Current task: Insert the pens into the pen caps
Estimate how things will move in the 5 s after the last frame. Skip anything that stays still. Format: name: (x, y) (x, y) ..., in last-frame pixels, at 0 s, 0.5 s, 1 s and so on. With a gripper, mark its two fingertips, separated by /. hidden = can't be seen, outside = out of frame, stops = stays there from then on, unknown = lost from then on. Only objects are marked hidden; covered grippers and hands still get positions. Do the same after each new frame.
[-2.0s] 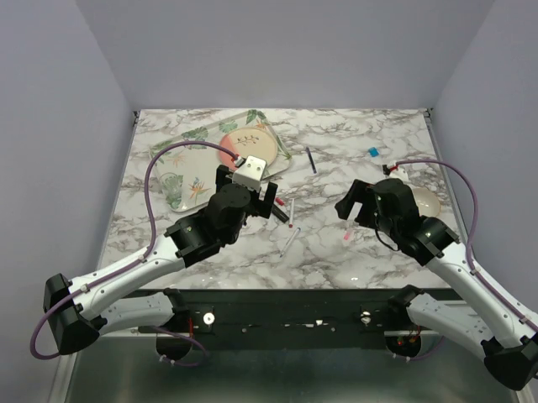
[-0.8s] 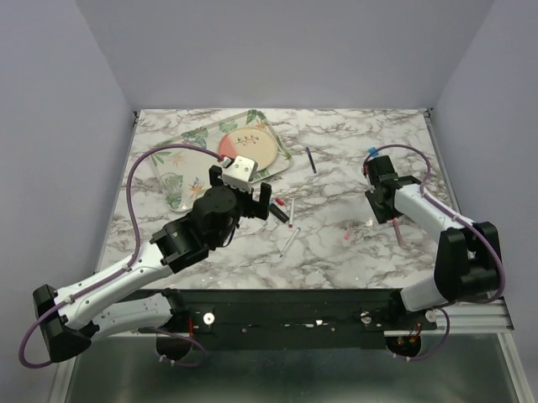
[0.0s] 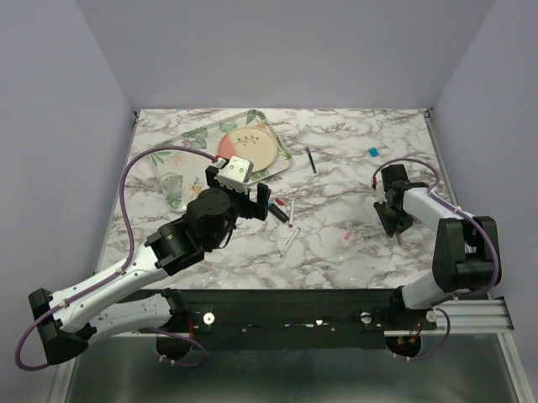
pink highlighter pen: (398, 232) (398, 232) (390, 219) (344, 186) (312, 188) (306, 191) (308, 192) (277, 181) (269, 183) stops
robot's left gripper: (239, 179)/(269, 189) (239, 179)/(270, 190) (239, 180)/(269, 191) (261, 189)/(286, 202) (294, 207)/(309, 217) (302, 209)/(311, 216) (307, 209)/(307, 209) (277, 196)/(277, 196) (270, 198)/(270, 198) stops
robot's right gripper: (392, 234)/(400, 231) (393, 235)/(400, 232) (389, 224)/(389, 224) (356, 180)/(356, 180) (304, 194)/(304, 194) (303, 195)/(303, 195) (303, 202)/(305, 201) (328, 201)/(340, 213) (344, 222)/(357, 234) stops

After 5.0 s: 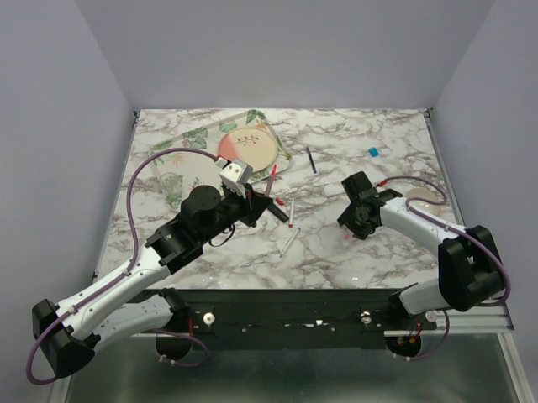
pink highlighter pen: (270, 183) (270, 183) (271, 184) (294, 198) (303, 201) stops
translucent pink pen cap: (346, 236) (346, 236) (347, 234) (330, 181) (317, 179) (316, 180) (313, 182) (305, 189) (303, 188) (305, 186) (309, 189)
robot's left gripper: (271, 198)/(271, 198) (271, 198)/(271, 198) (272, 198)/(272, 198) (293, 214)/(293, 214) (301, 218)/(301, 218) (301, 218)/(301, 218) (301, 217)/(301, 217) (299, 216)/(299, 216) (298, 214)/(298, 214) stops
robot's right gripper: (343, 225)/(354, 234) (345, 229)/(353, 236) (351, 231)/(351, 231) (332, 174)/(332, 174) (320, 170)/(320, 170) (320, 170)/(320, 170) (316, 171)/(316, 171) (308, 180)/(308, 180) (306, 180)/(306, 180) (308, 179)/(308, 179) (313, 181)/(313, 181)

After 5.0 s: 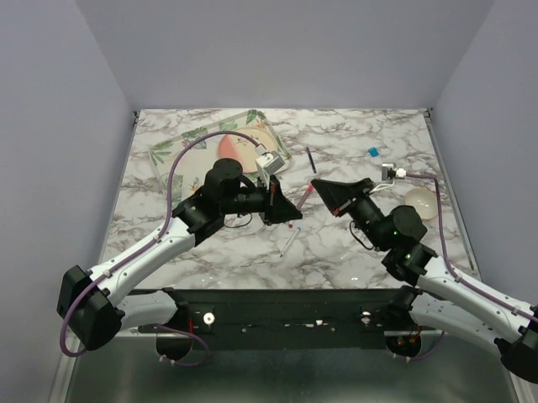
pink highlighter pen: (303, 198) (301, 190) (304, 187) (314, 190) hidden (331, 258) stops
translucent pink pen cap: (309, 189) (306, 179) (308, 175) (319, 176) hidden hidden (331, 245) stops
robot's left gripper: (301, 211)/(301, 211) (300, 202)/(300, 202) (293, 201)/(303, 212) (261, 190)/(283, 200) (218, 180)/(245, 184) (211, 180)/(239, 183) (207, 181)/(234, 183) (203, 181)/(231, 182) (201, 181)/(229, 182) (197, 182)/(224, 182) (201, 200)/(223, 194)
robot's right gripper: (313, 181)/(313, 181) (292, 191)/(299, 190) (298, 188)/(298, 188) (318, 227)/(318, 227) (332, 258)/(333, 258) (324, 246)/(333, 246) (297, 238)/(300, 227) (291, 243)/(289, 232) (287, 243)/(285, 237) (290, 243)/(290, 241) (294, 243)/(294, 243)

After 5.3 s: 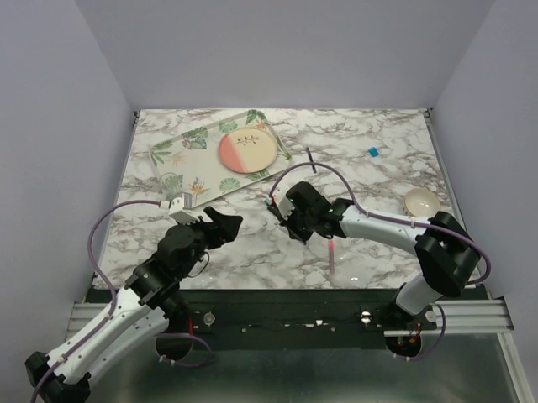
white pen with blue tip: (296, 236) (283, 226) (277, 223) (277, 224) (278, 226) (280, 227) (287, 224) (306, 219) (315, 224) (319, 227) (321, 217)
robot's left gripper: (222, 222)/(240, 217) (248, 220)/(264, 219) (259, 208)/(273, 208) (273, 210)/(275, 210) (280, 210)/(280, 210) (281, 209)/(281, 209) (273, 210)/(285, 209) (235, 207)/(246, 192) (180, 222)/(185, 202) (164, 241)/(163, 222) (159, 248)/(158, 231)
robot's right gripper: (291, 234)/(291, 234) (280, 220)/(280, 220) (275, 222)/(275, 222) (275, 224)/(275, 224) (276, 233)/(281, 228) (274, 230)/(277, 228) (281, 225)/(281, 225) (302, 221)/(302, 221) (309, 234)/(309, 234) (309, 241)/(309, 241) (316, 222)/(316, 222)

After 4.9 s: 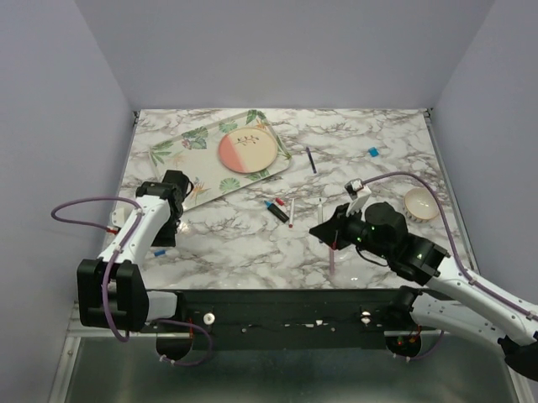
white pen with blue tip: (320, 221) (324, 207) (326, 209) (329, 209) (323, 215) (301, 225) (277, 224) (265, 219) (258, 215) stops
small blue pen cap: (159, 253) hidden hidden hidden (184, 239) (232, 201) (255, 185) (256, 186) (253, 186) stops
robot's left gripper: (163, 245)/(161, 227) (157, 254)/(154, 238) (158, 261)/(155, 249) (157, 256)/(157, 256) (176, 235)/(176, 235) (235, 196)/(235, 196) (259, 176)/(259, 176) (256, 181)/(256, 181) (253, 178)/(253, 178) stops
robot's right gripper: (314, 228)/(314, 228) (319, 216)/(319, 216) (322, 218)/(322, 218) (325, 216)/(325, 216) (321, 219)/(321, 219) (294, 238)/(294, 238) (269, 235)/(269, 235) (255, 225)/(255, 225) (250, 226)/(250, 226) stops

